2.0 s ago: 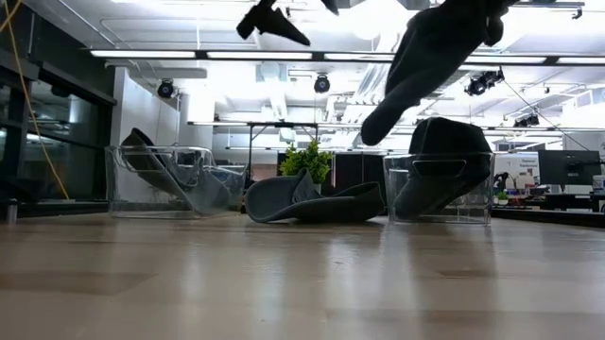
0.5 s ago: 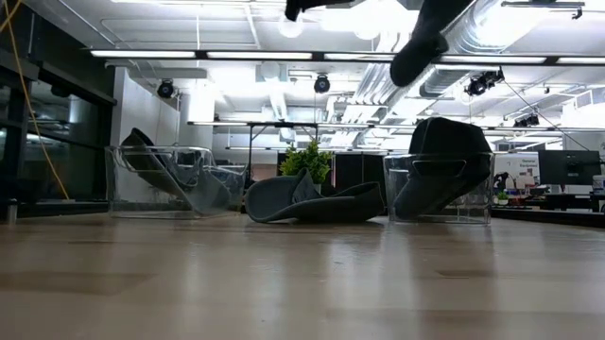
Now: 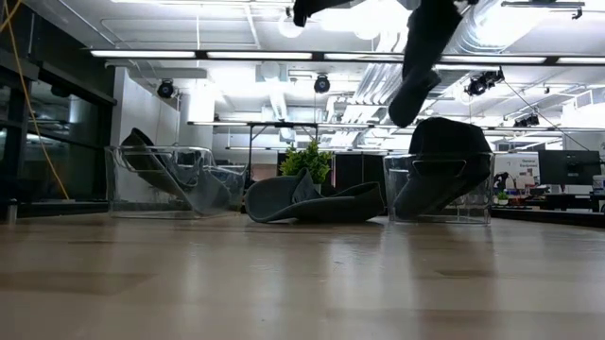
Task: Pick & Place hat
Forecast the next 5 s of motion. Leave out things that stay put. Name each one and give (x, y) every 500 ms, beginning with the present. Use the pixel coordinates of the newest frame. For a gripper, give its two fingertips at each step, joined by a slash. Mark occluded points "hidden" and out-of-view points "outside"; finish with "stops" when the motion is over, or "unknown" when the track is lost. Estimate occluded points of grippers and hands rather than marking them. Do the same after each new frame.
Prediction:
black baseball cap: (423, 55) (399, 83) (406, 111) (425, 121) (417, 123) (417, 137) (419, 151) (429, 159) (438, 161) (447, 163) (457, 165)
black baseball cap: (443, 167) (443, 167) (443, 167) (443, 167) (443, 167) (443, 167) (444, 168) (446, 169) (453, 170) (460, 170) (469, 171)
clear plastic bin: (440, 188) (440, 188) (440, 188) (440, 188) (440, 188) (440, 188) (440, 188) (442, 188) (450, 188) (457, 189) (466, 189)
robot's right gripper: (411, 30)/(411, 30) (383, 60)/(383, 60) (391, 84)/(391, 84) (418, 96)/(418, 96) (403, 96)/(403, 96) (399, 120)/(399, 120) (414, 131)/(414, 131) (431, 137)/(431, 137) (425, 141)/(425, 141) (437, 170)/(437, 170) (465, 170)/(465, 170)

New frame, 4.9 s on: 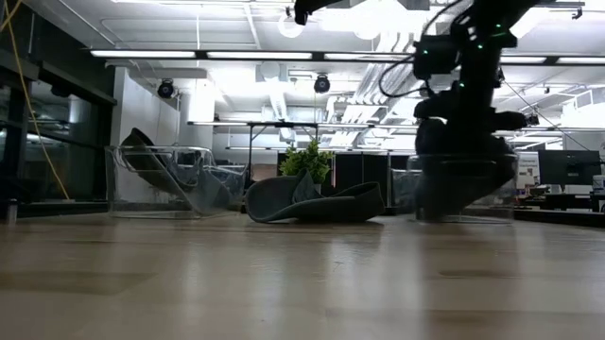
black baseball cap: (454, 164) (462, 165) (462, 163) (464, 159) (465, 157) (465, 157) (465, 157) (465, 160) (467, 169) stops
robot's right gripper: (457, 167)/(457, 167) (460, 172)/(465, 173) (452, 144)/(469, 150) (459, 129)/(471, 134) (464, 121)/(469, 124) (460, 102)/(475, 113) (435, 80)/(435, 81) (439, 122)/(439, 122) (462, 155)/(462, 155) (460, 182)/(460, 182) (462, 148)/(462, 148)

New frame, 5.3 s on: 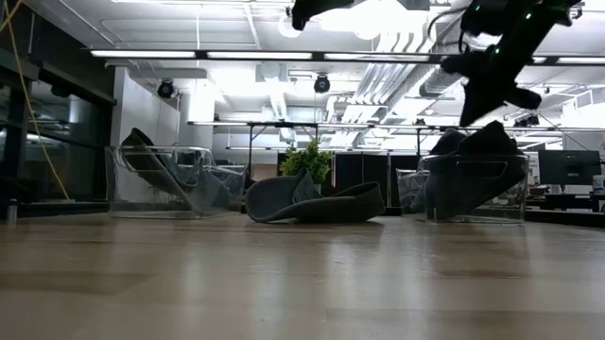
robot's left gripper: outside (329, 45)/(342, 19) (321, 81)/(341, 53) (318, 96)/(343, 67) (323, 122)/(347, 103) (308, 152)/(331, 152) (303, 165)/(322, 179) (303, 187)/(318, 207) (303, 196)/(319, 217) (303, 203)/(314, 217) (307, 212)/(309, 213)
robot's right gripper: (459, 127)/(459, 127) (435, 51)/(435, 51) (446, 18)/(446, 18) (452, 4)/(452, 4) (456, 4)/(456, 4) (459, 8)/(459, 8) (459, 9)/(459, 9) (459, 12)/(459, 12) (459, 14)/(459, 14) (459, 20)/(459, 20) (459, 20)/(459, 20)

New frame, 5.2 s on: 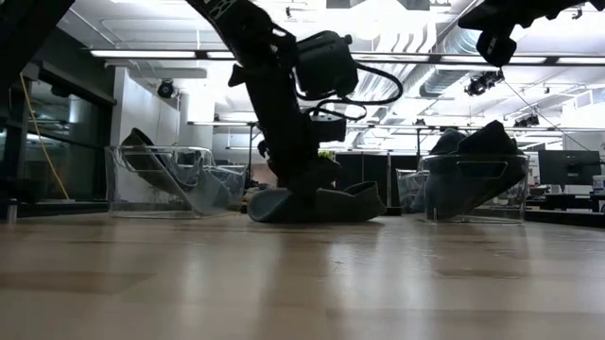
gray baseball cap: (318, 203) (357, 168) (362, 88) (338, 47) (364, 20) (387, 4) (395, 2) (399, 1) (403, 1) (400, 1) (395, 1)
robot's left gripper: (309, 208)/(309, 209) (337, 148)/(337, 148) (341, 72)/(341, 72) (337, 29)/(338, 29) outside outside outside outside outside outside outside
robot's right gripper: (459, 20)/(459, 21) (461, 18)/(461, 18) (464, 12)/(464, 12) (460, 27)/(460, 27) (451, 14)/(451, 14) outside/(443, 3) outside outside outside outside outside

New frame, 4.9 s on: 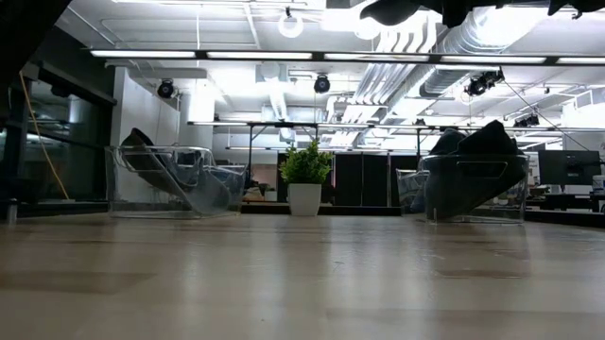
gray baseball cap: (397, 1) (385, 2) (388, 4) (392, 11) (387, 28) (383, 28) (406, 33) (403, 6) hidden hidden hidden
robot's left gripper: outside outside outside outside outside (291, 17)/(310, 16) (292, 57)/(310, 58) (328, 37)/(350, 27) outside outside outside
robot's right gripper: outside (414, 2)/(414, 2) (421, 3)/(421, 3) (426, 15)/(426, 15) (429, 33)/(429, 33) (434, 32)/(434, 32) (460, 41)/(460, 41) outside outside outside outside

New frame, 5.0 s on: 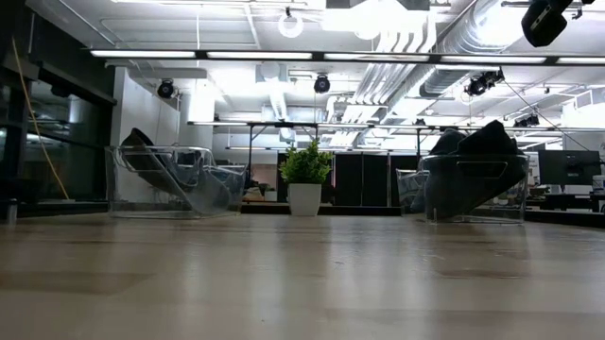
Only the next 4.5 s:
gray baseball cap: hidden hidden hidden hidden hidden hidden (289, 55) (251, 77) (233, 85) (220, 76)
robot's left gripper: outside outside outside outside outside outside (280, 26)/(280, 26) (247, 53)/(247, 53) (218, 59)/(218, 59) (205, 48)/(205, 48)
robot's right gripper: outside outside outside outside outside outside outside outside/(473, 11) outside/(469, 15) outside/(470, 16)

